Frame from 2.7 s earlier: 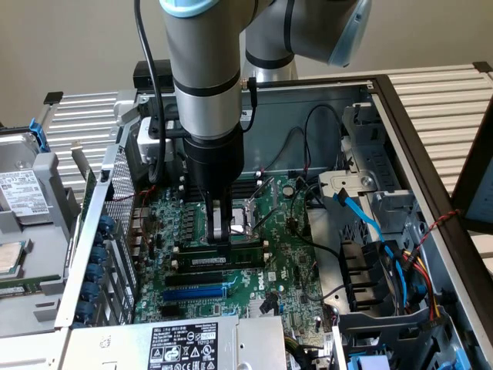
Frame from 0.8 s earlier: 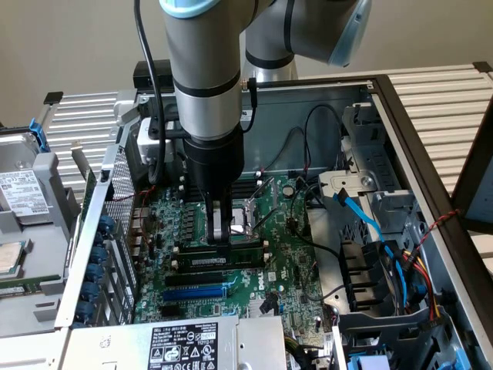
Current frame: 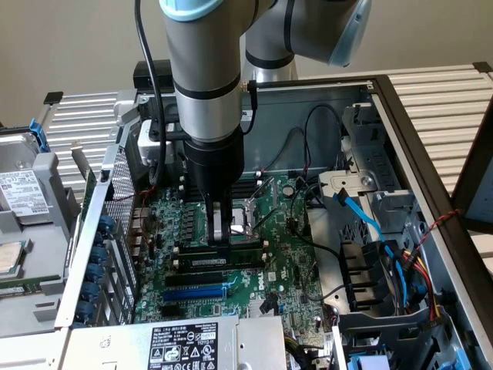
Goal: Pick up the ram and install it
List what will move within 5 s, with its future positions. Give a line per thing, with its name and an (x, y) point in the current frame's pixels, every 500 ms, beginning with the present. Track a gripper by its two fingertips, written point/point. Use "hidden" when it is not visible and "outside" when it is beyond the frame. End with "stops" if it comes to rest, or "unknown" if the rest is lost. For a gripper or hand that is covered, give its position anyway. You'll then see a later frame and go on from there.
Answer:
black robot gripper: (223, 257)/(223, 254) (223, 257)/(223, 254) (223, 257)/(223, 254) (223, 257)/(223, 254) (223, 251)/(223, 248) (223, 245)/(223, 242) stops

